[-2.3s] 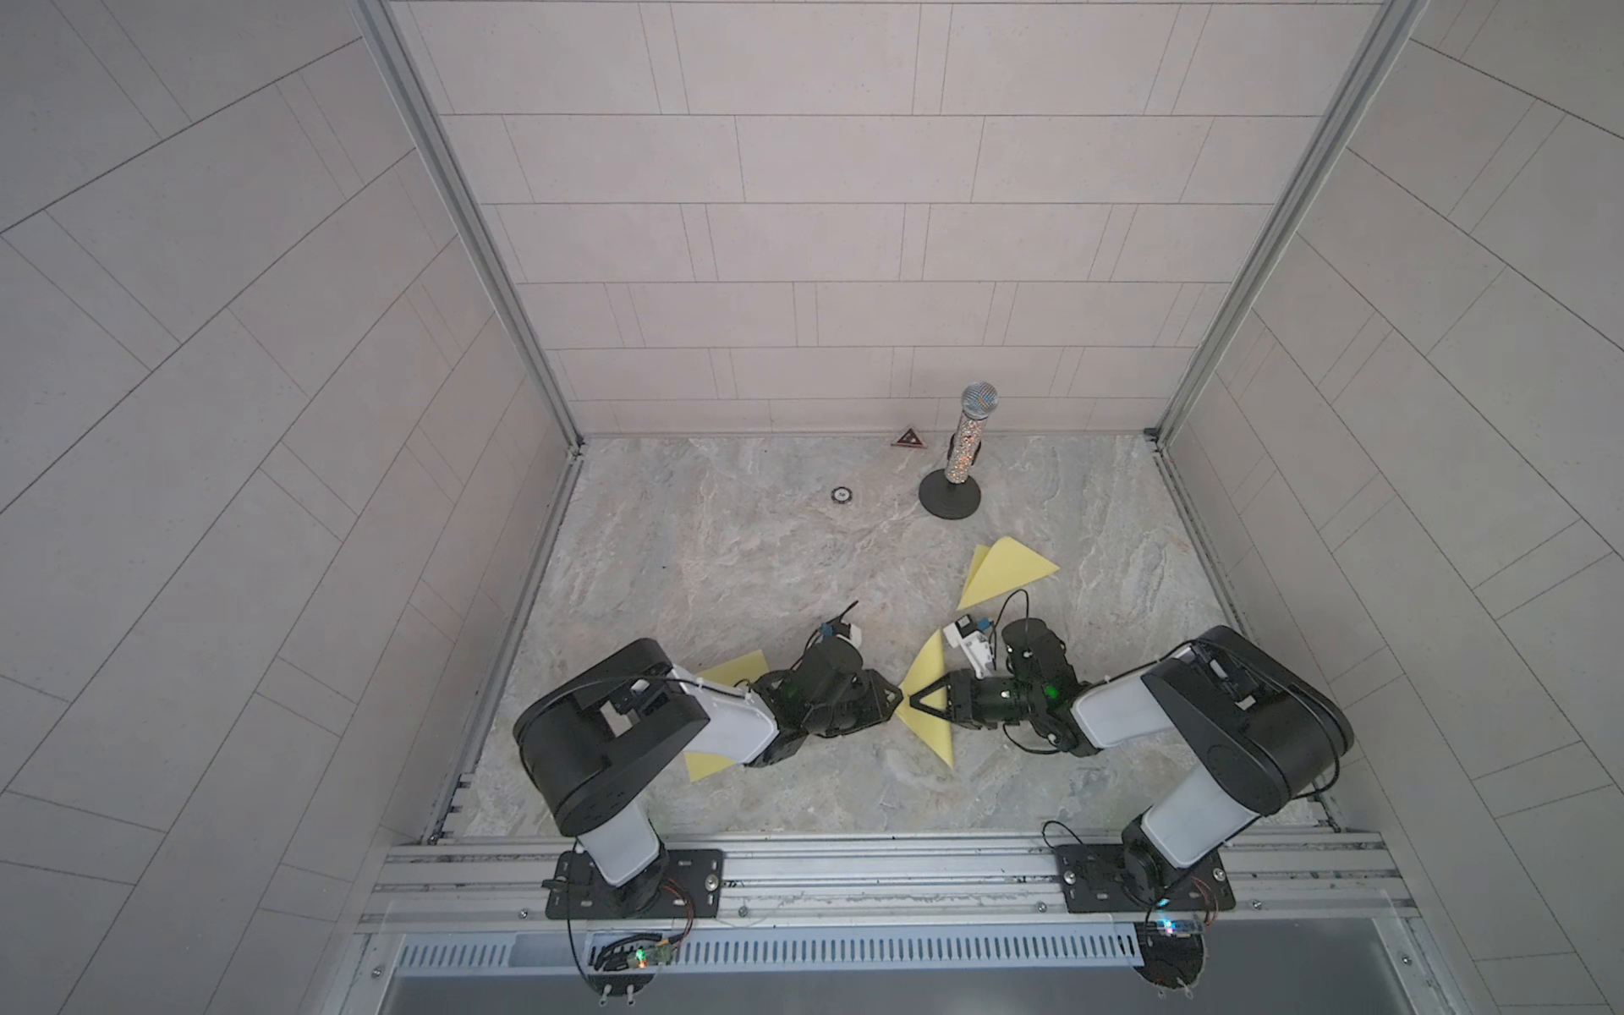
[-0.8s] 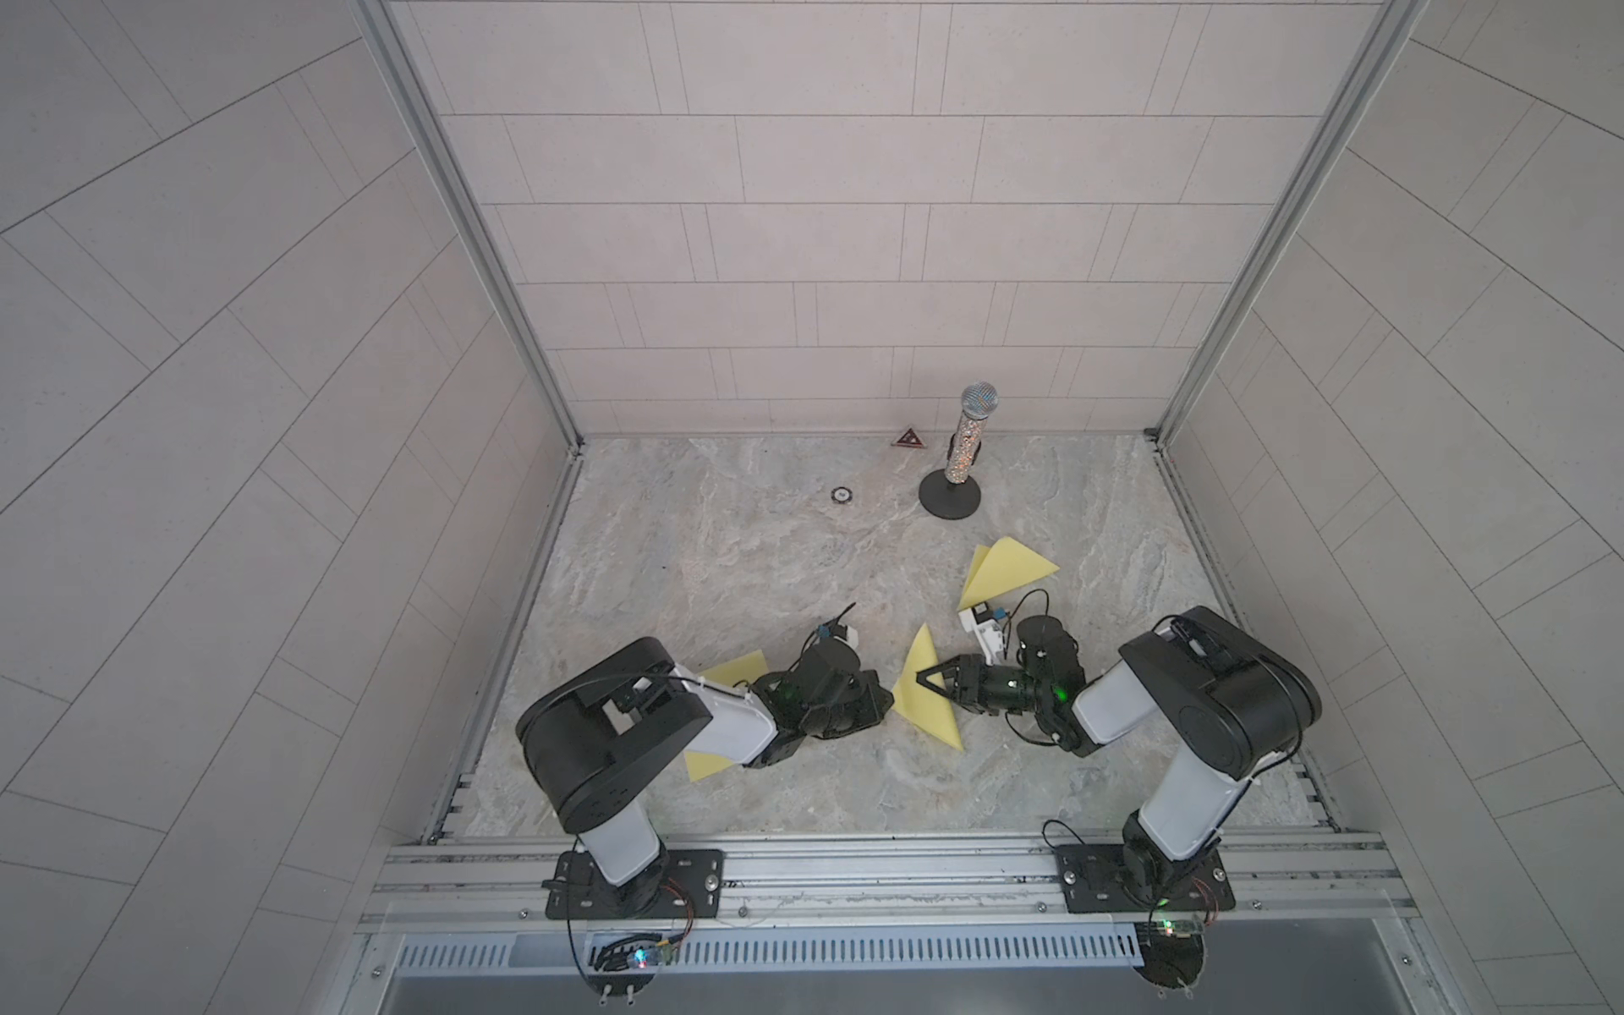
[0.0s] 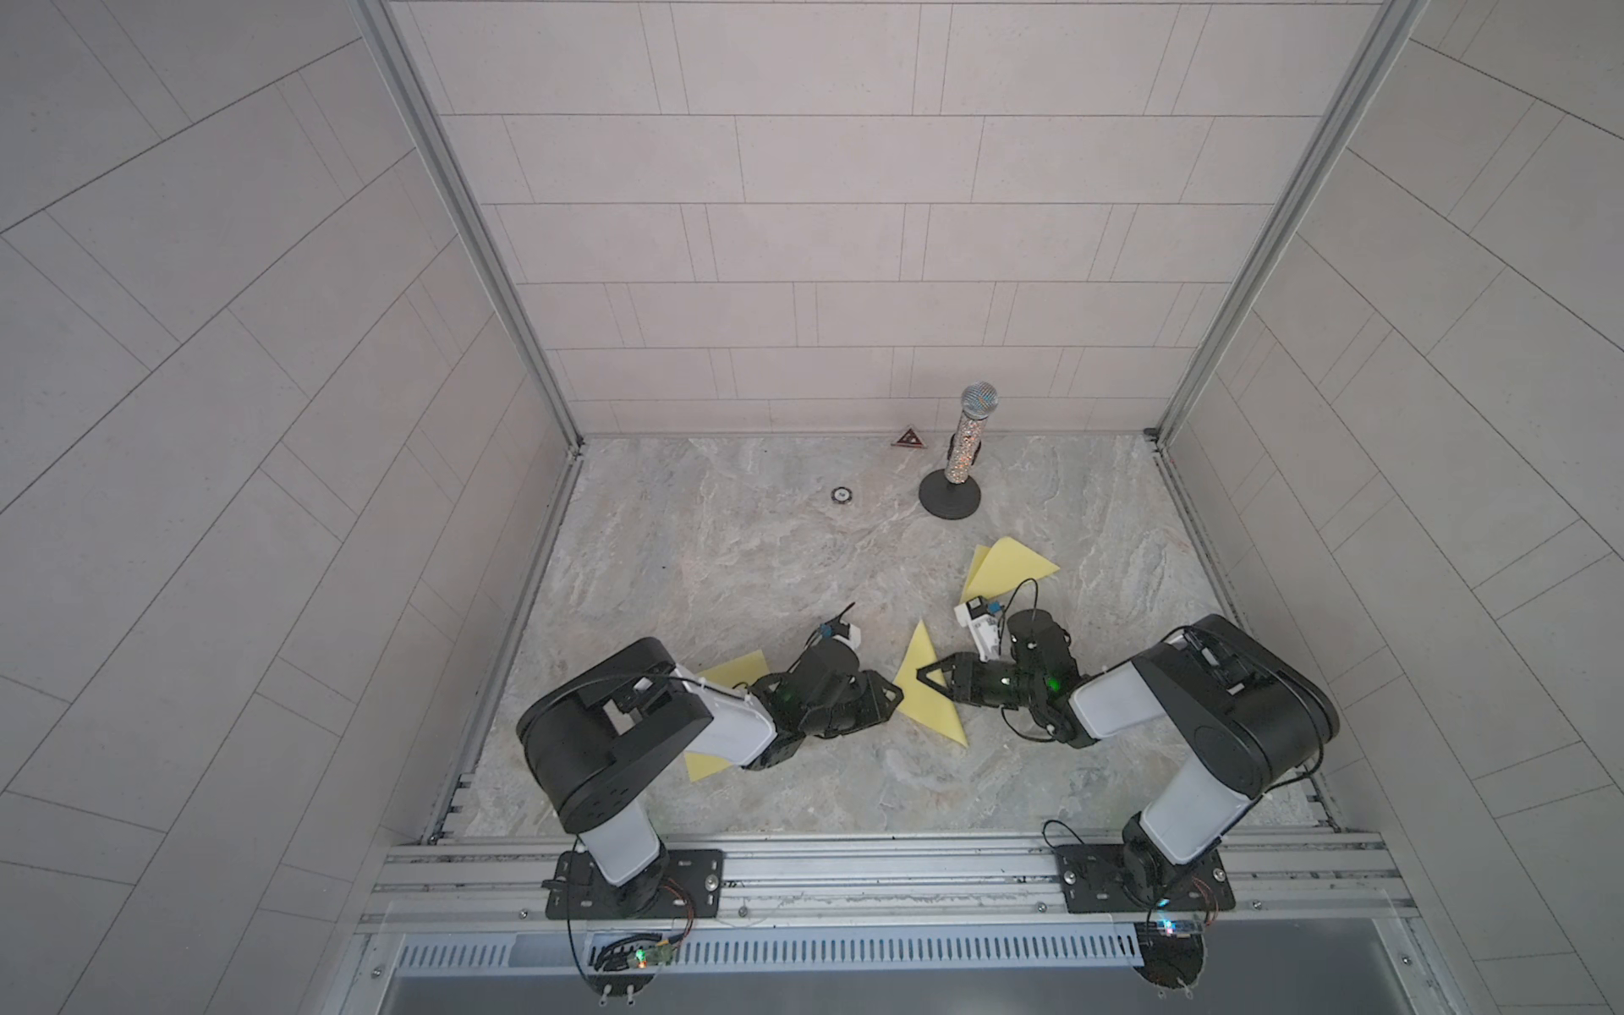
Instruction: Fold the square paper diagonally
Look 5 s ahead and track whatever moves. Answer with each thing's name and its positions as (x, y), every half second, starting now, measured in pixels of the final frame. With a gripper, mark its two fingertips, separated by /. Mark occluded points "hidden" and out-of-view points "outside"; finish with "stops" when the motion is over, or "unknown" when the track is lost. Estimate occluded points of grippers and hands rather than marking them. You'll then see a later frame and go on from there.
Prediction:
right gripper: (916, 675)/(916, 670) (919, 675)/(919, 670) (913, 675)/(913, 670) (915, 676)/(915, 671) (917, 679)/(917, 673) (917, 678)/(917, 673) (915, 672)/(915, 667) (915, 663)/(915, 658) (913, 654)/(913, 649) (913, 650)/(913, 645) (912, 641)/(912, 635)

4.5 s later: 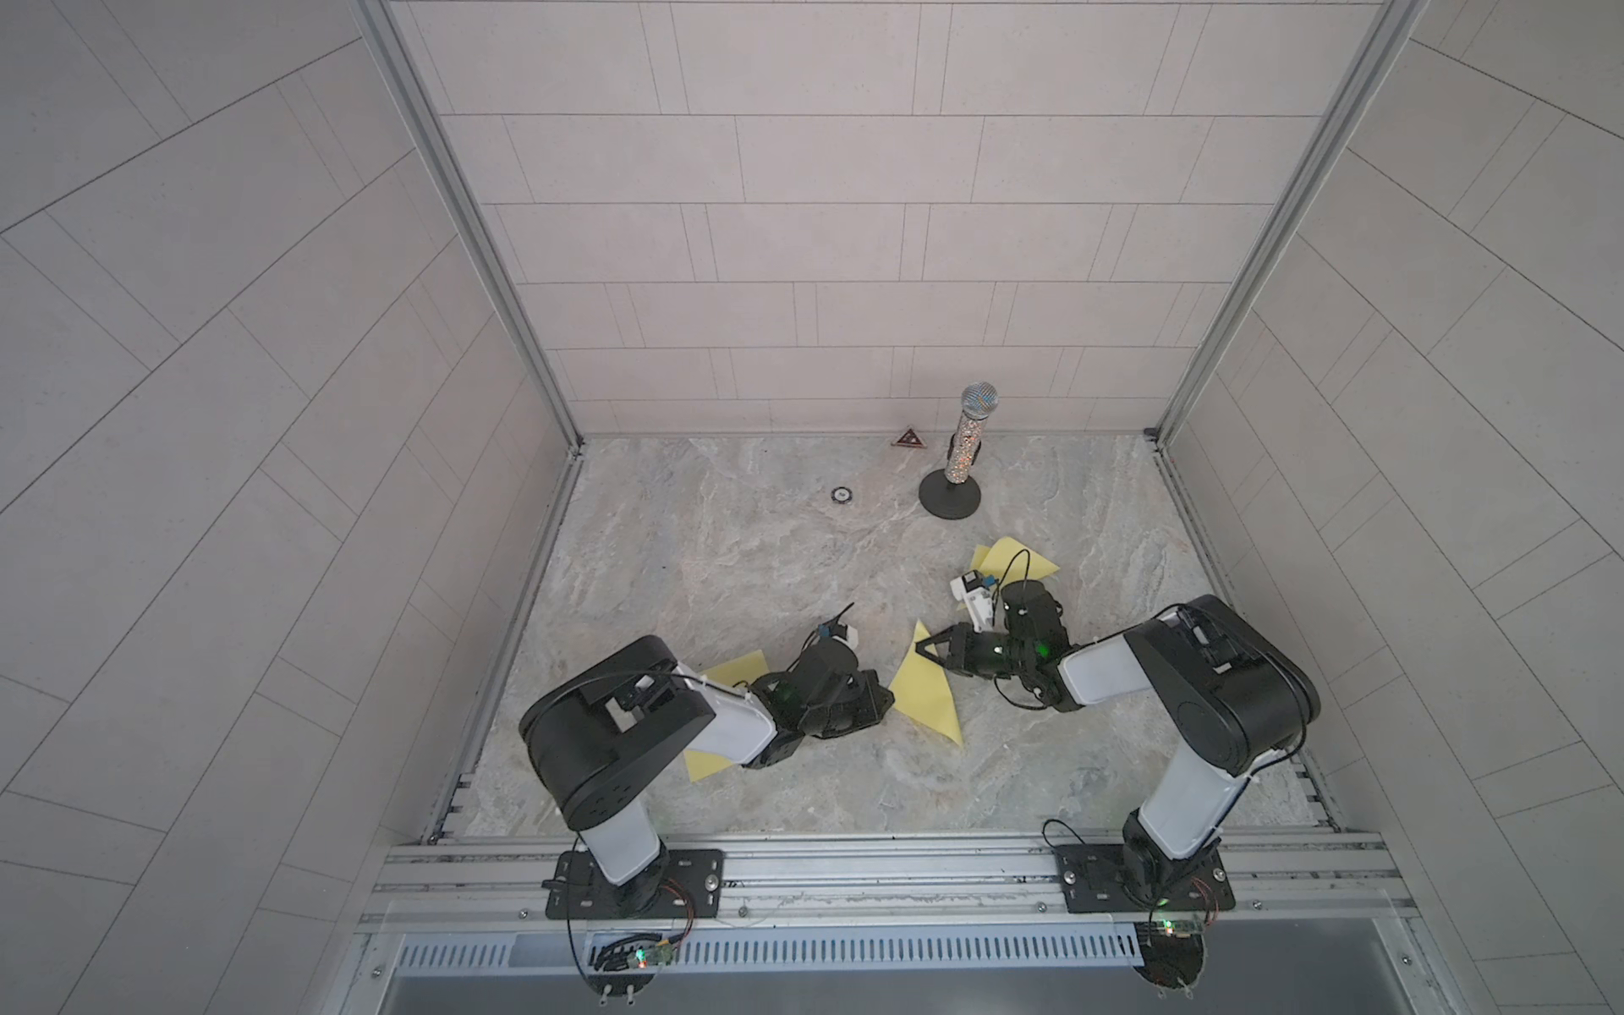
right gripper: (913, 650)/(913, 645) (912, 641)/(912, 635) (910, 633)/(910, 626) (910, 632)/(910, 624) (918, 656)/(918, 649) (926, 681)/(926, 673) (931, 697)/(931, 690) (931, 702)/(931, 697) (938, 715)/(938, 708) stops

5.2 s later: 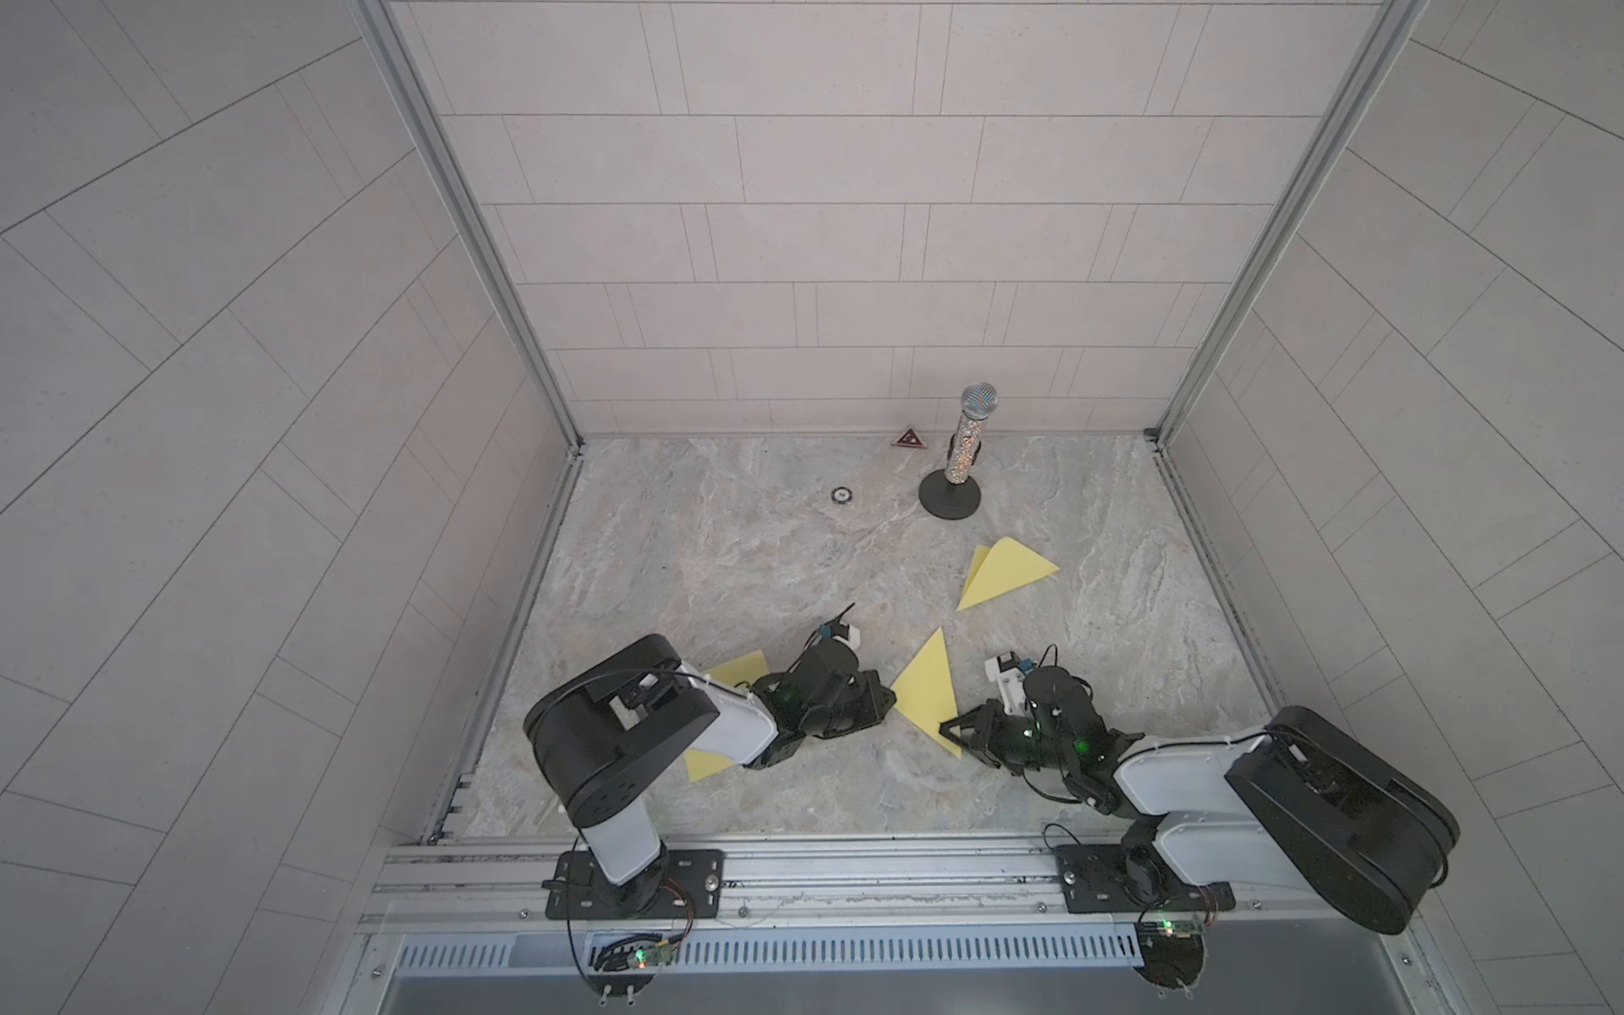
yellow paper: (929, 693) (929, 693) (929, 693) (929, 692) (929, 689) (932, 683) (939, 660) (929, 599) (893, 584) stops
left gripper: (896, 700)/(896, 695) (896, 700)/(896, 695) (896, 700)/(896, 695) (896, 700)/(896, 695) (896, 700)/(896, 695) (898, 698)/(897, 691) (878, 683)/(878, 670) (787, 690)/(789, 670) (766, 705)/(766, 685) (759, 731)/(754, 710) (759, 714)/(754, 698)
right gripper: (939, 731)/(939, 723) (936, 726)/(936, 721) (936, 730)/(936, 724) (929, 721)/(929, 715) (920, 697)/(920, 692) (925, 681)/(925, 675) (936, 657)/(936, 650) (908, 624)/(913, 614) (863, 601)/(870, 589) (875, 589)/(888, 573) (933, 623)/(933, 595)

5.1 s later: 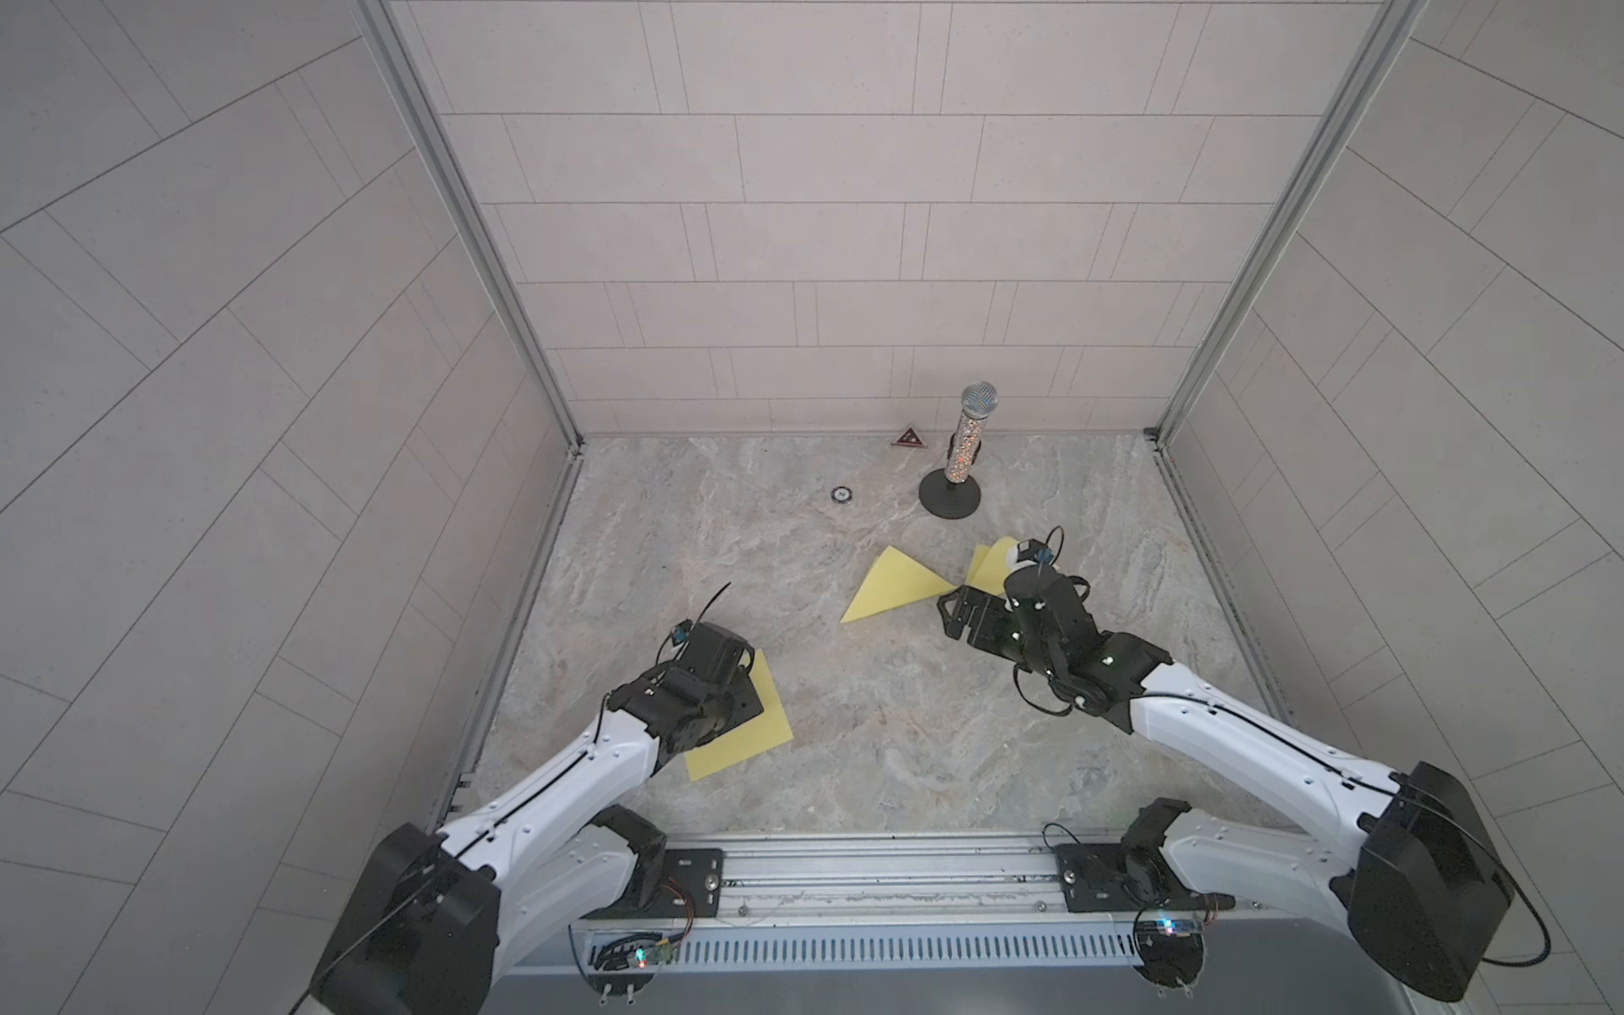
yellow paper: (728, 713) (730, 713) (746, 710) (762, 708) stops
left gripper: (759, 710)/(754, 695) (779, 710)/(776, 697) (810, 700)/(808, 688) (840, 677)/(841, 660) (782, 689)/(779, 675) (766, 702)/(761, 693) stops
right gripper: (944, 629)/(941, 599) (999, 666)/(998, 638) (1028, 698)/(1026, 674) (1019, 715)/(1014, 696) (947, 724)/(945, 710) (875, 724)/(873, 711) (835, 718)/(832, 708) (812, 703)/(812, 695) (792, 692)/(792, 684) (778, 685)/(778, 677) (772, 689)/(772, 683)

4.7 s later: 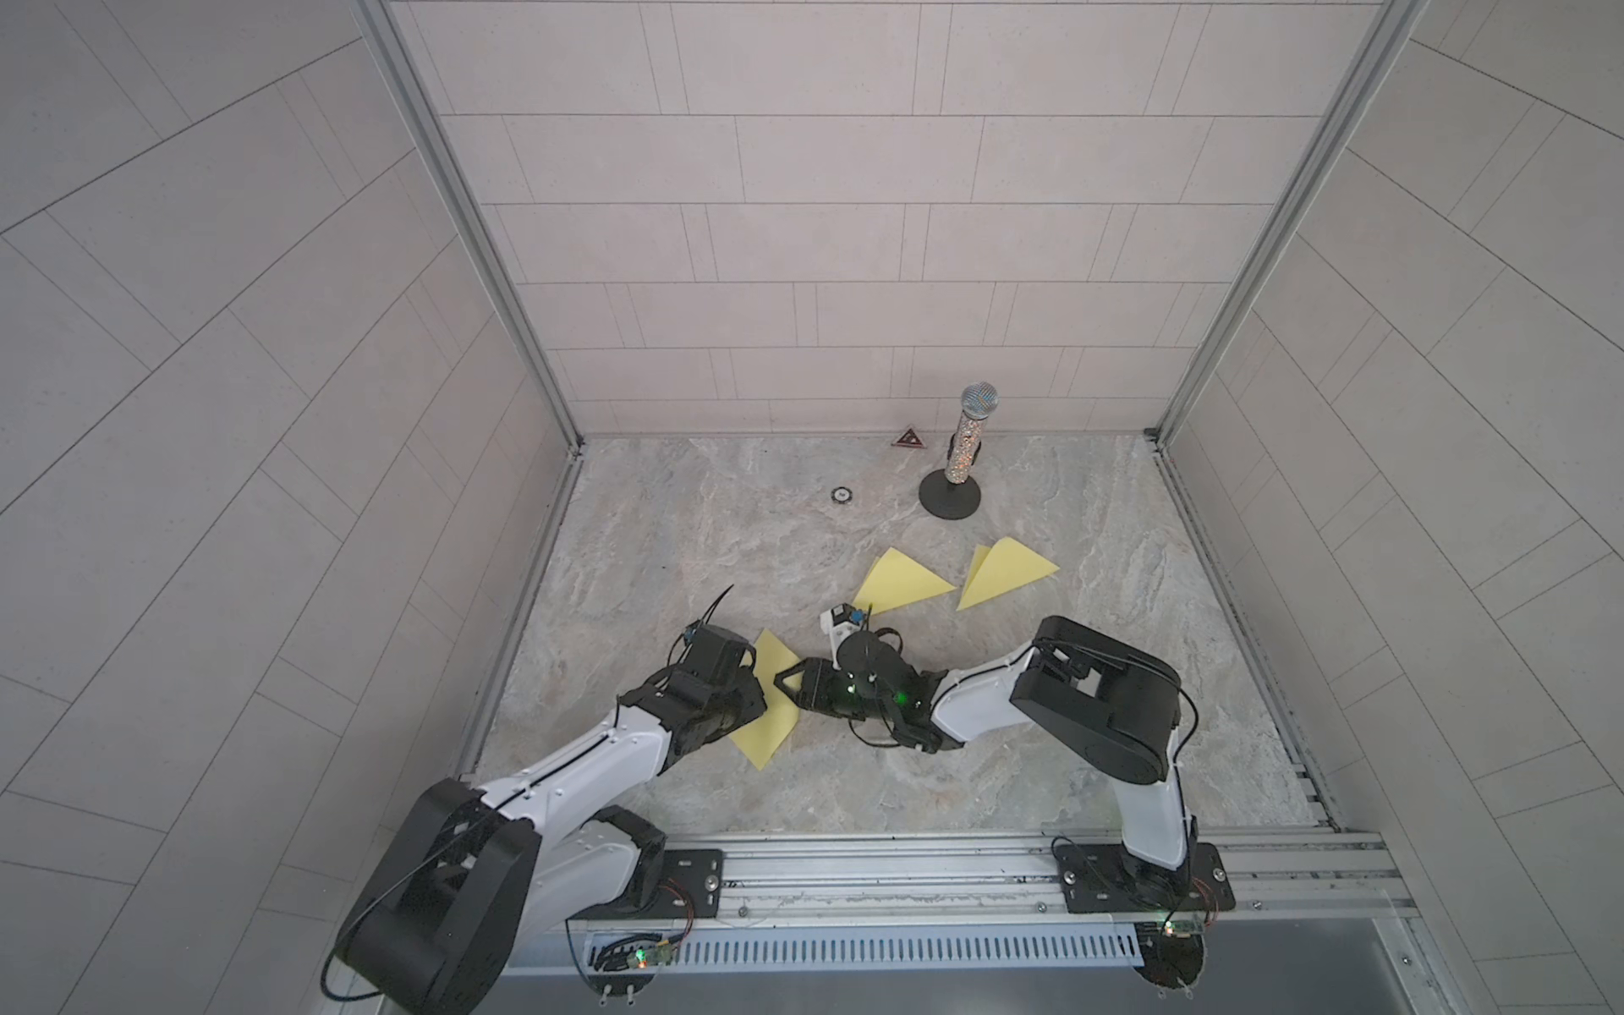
yellow paper: (759, 700) (754, 700) (760, 702) (764, 703) (764, 703) (787, 708) (909, 738) (939, 741) (946, 737) stops
left gripper: (766, 708)/(761, 700) (764, 710)/(759, 703) (764, 710)/(759, 703) (764, 710)/(759, 703) (764, 710)/(759, 703) (769, 708)/(769, 695) (794, 710)/(794, 697) (832, 716)/(831, 705) (872, 723)/(870, 714) (894, 725)/(891, 718) (900, 724)/(898, 718)
right gripper: (774, 683)/(774, 675) (771, 693)/(771, 688) (780, 697)/(780, 690) (804, 685)/(807, 678) (815, 695)/(815, 688) (832, 695)/(832, 688) (957, 725)/(955, 715) (988, 734)/(986, 723) (997, 737)/(994, 727) stops

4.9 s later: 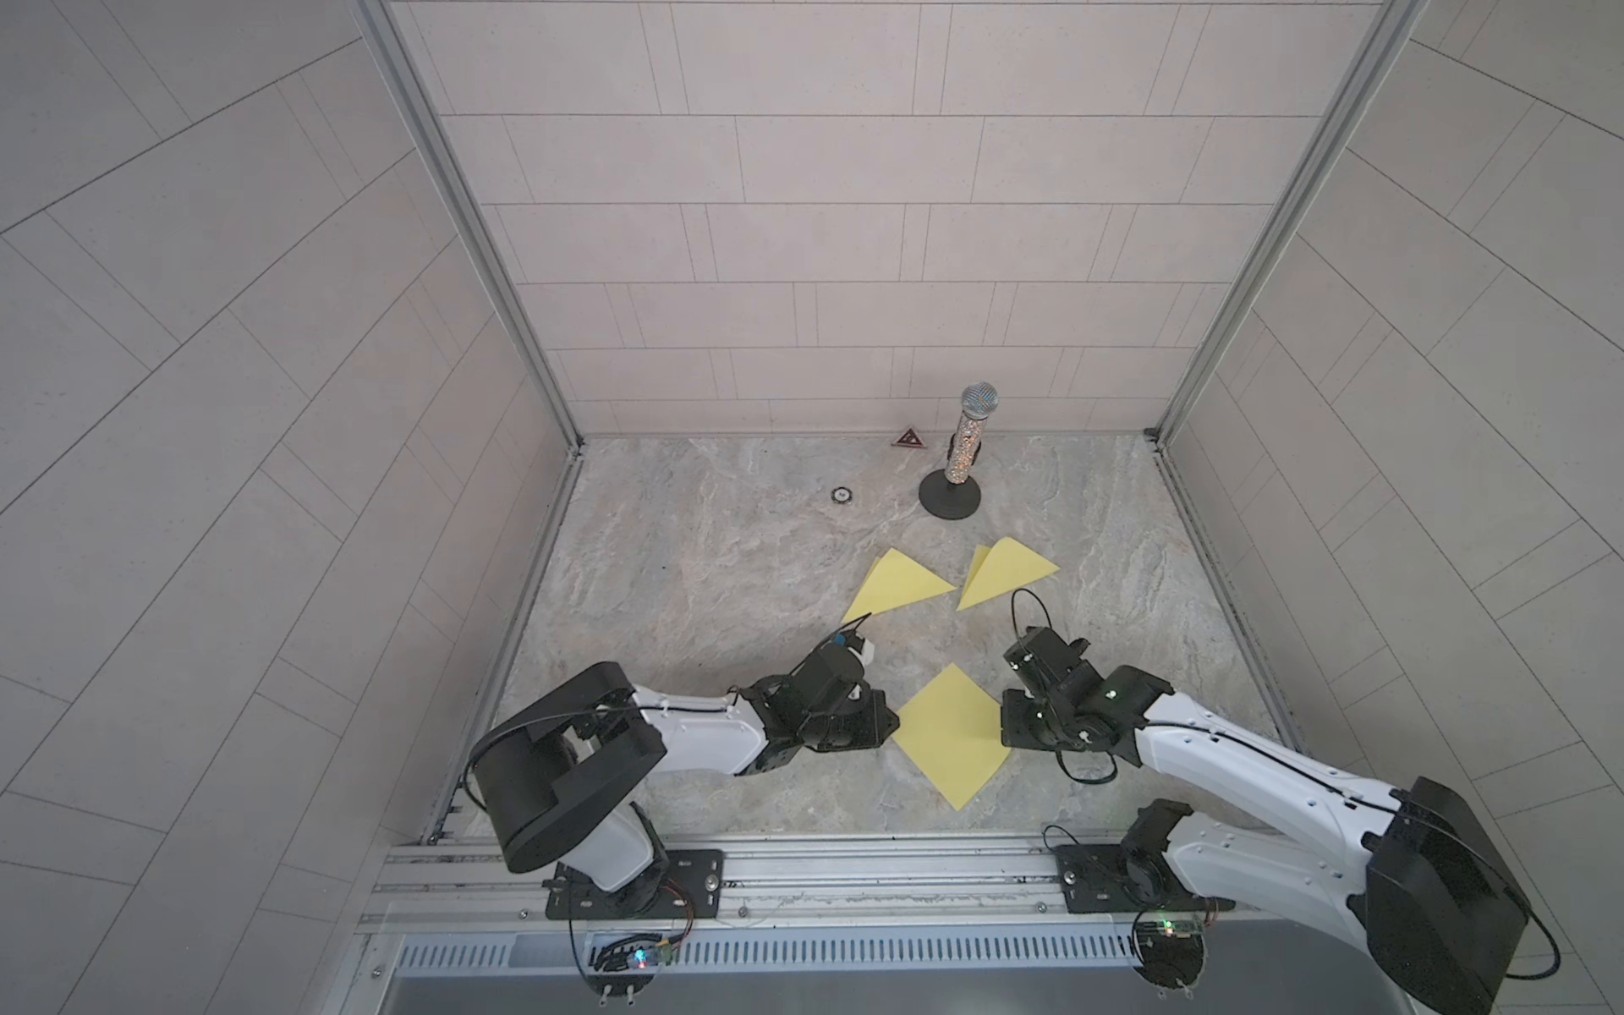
right gripper: (1005, 741)/(1002, 731) (1005, 741)/(1002, 731) (1005, 741)/(1002, 731) (1005, 741)/(1002, 733) (970, 727)/(970, 719) (918, 716)/(918, 708) (898, 710)/(898, 703) stops

